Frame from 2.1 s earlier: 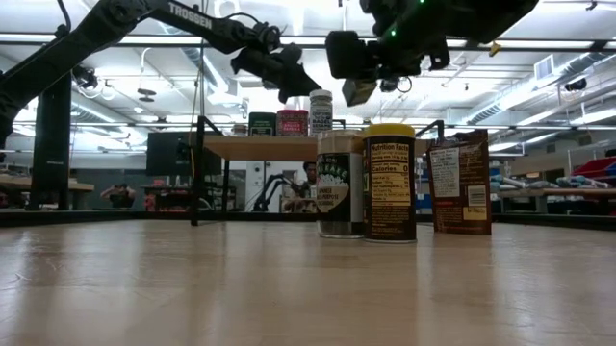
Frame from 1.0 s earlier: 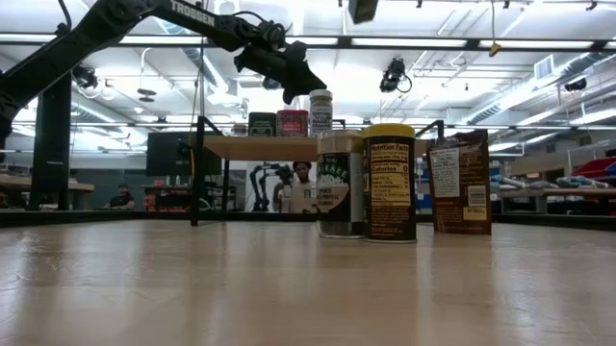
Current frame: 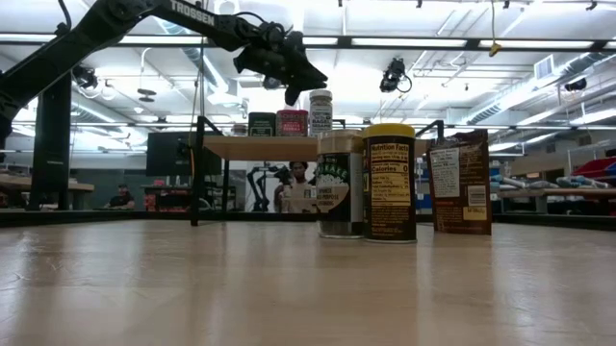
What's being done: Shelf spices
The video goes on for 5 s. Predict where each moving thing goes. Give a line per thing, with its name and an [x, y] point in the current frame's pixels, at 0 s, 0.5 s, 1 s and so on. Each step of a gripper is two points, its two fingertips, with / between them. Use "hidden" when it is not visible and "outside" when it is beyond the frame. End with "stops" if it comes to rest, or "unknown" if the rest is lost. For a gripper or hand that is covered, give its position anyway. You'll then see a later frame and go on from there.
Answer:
green spice jar with dark lid: hidden hidden hidden hidden hidden hidden [372, 18] [372, 60] [384, 84] [398, 104] [407, 115]
robot's right gripper: outside outside outside outside outside outside outside/[391, 5] [374, 35]/[388, 48] [374, 51]/[391, 62] [388, 85]/[407, 92] [395, 99]/[415, 105]

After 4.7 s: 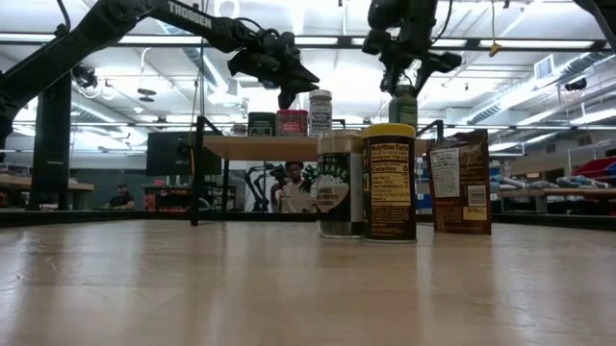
robot's left gripper: [318, 87]/[319, 80] [318, 87]/[319, 80] [318, 88]/[318, 81] [318, 88]/[318, 81] [318, 88]/[318, 81] [323, 79]/[323, 73] [309, 21]/[310, 15] outside outside [224, 4]/[224, 4] [231, 53]/[231, 53]
robot's right gripper: [392, 93]/[411, 99] [394, 99]/[415, 104] [386, 97]/[412, 106] [377, 95]/[408, 107] [367, 69]/[395, 83] [390, 9]/[411, 23] outside [403, 22]/[425, 23] [440, 91]/[456, 86] [449, 98]/[449, 98] [443, 105]/[443, 105]

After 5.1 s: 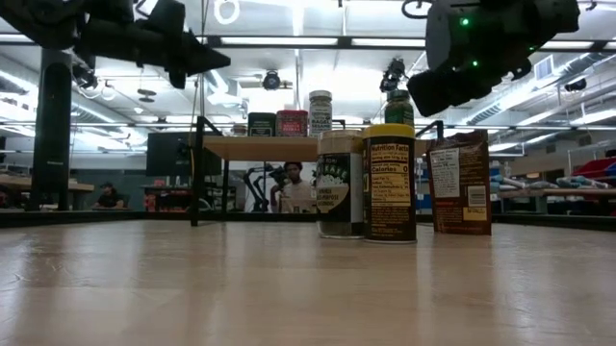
robot's left gripper: [231, 60]/[231, 60] [228, 73]/[228, 73] [228, 74]/[228, 74] [227, 76]/[227, 76] [227, 73]/[227, 73] [236, 86]/[236, 86] [246, 85]/[246, 85] [247, 76]/[247, 76] stops
robot's right gripper: [442, 103]/[442, 102] [443, 74]/[443, 74] outside outside outside outside outside outside [443, 53]/[443, 53] [427, 82]/[427, 82] [408, 97]/[408, 97]

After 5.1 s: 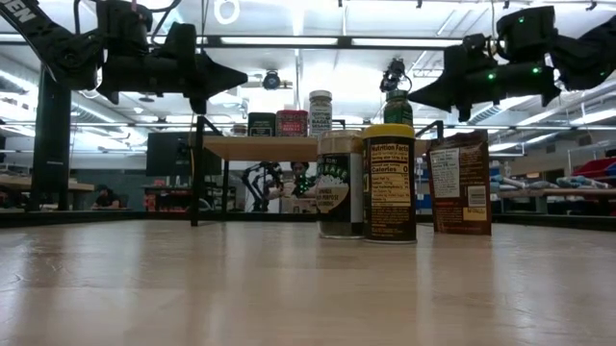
green spice jar with dark lid: [398, 115] [398, 115] [397, 115] [394, 115] [386, 113] [378, 114] [364, 115] [356, 115] stops
robot's right gripper: [408, 97]/[408, 97] [414, 94]/[414, 94] [414, 117]/[414, 117] [405, 121]/[405, 121] [399, 115]/[399, 115] [390, 99]/[390, 99] [373, 124]/[373, 124] [371, 123]/[371, 123] [375, 79]/[375, 79] [367, 57]/[367, 57] [365, 92]/[365, 92]

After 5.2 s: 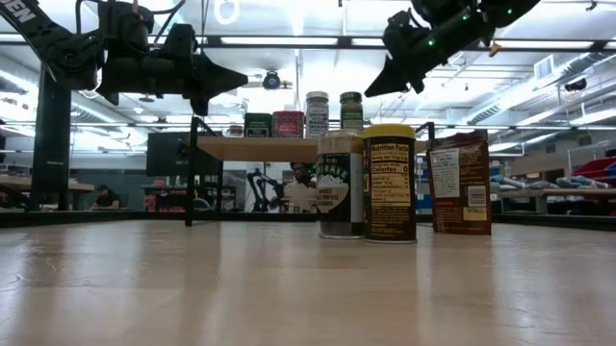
robot's left gripper: [247, 78]/[247, 78] [247, 78]/[247, 78] [247, 79]/[247, 78] [247, 79]/[247, 79] [247, 79]/[247, 79] [247, 79]/[247, 79] [248, 75]/[248, 75] [266, 41]/[266, 41] [269, 16]/[269, 16] [268, 19]/[268, 19] [267, 23]/[267, 23]
robot's right gripper: [365, 94]/[365, 94] [366, 118]/[366, 118] [354, 131]/[354, 131] [347, 133]/[347, 133] [350, 134]/[350, 134] [352, 133]/[352, 133] [344, 126]/[344, 126] [332, 114]/[332, 114] [326, 104]/[326, 104] [310, 111]/[310, 111] [315, 129]/[315, 129]

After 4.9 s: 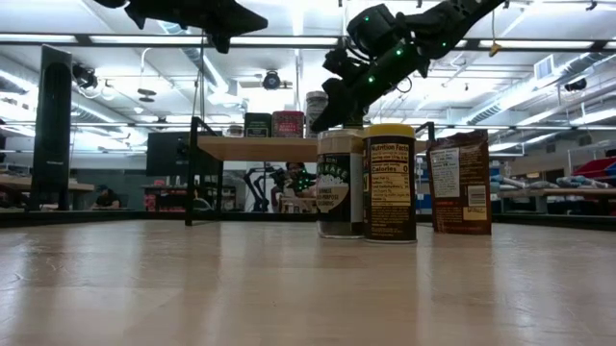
robot's right gripper: [313, 128]/[313, 128] [319, 131]/[319, 131] [313, 122]/[313, 122] [309, 125]/[309, 125] [352, 114]/[352, 114] [374, 106]/[374, 106] [375, 119]/[375, 119] [361, 121]/[361, 121] [355, 124]/[355, 124] [352, 125]/[352, 125] [350, 120]/[350, 120]

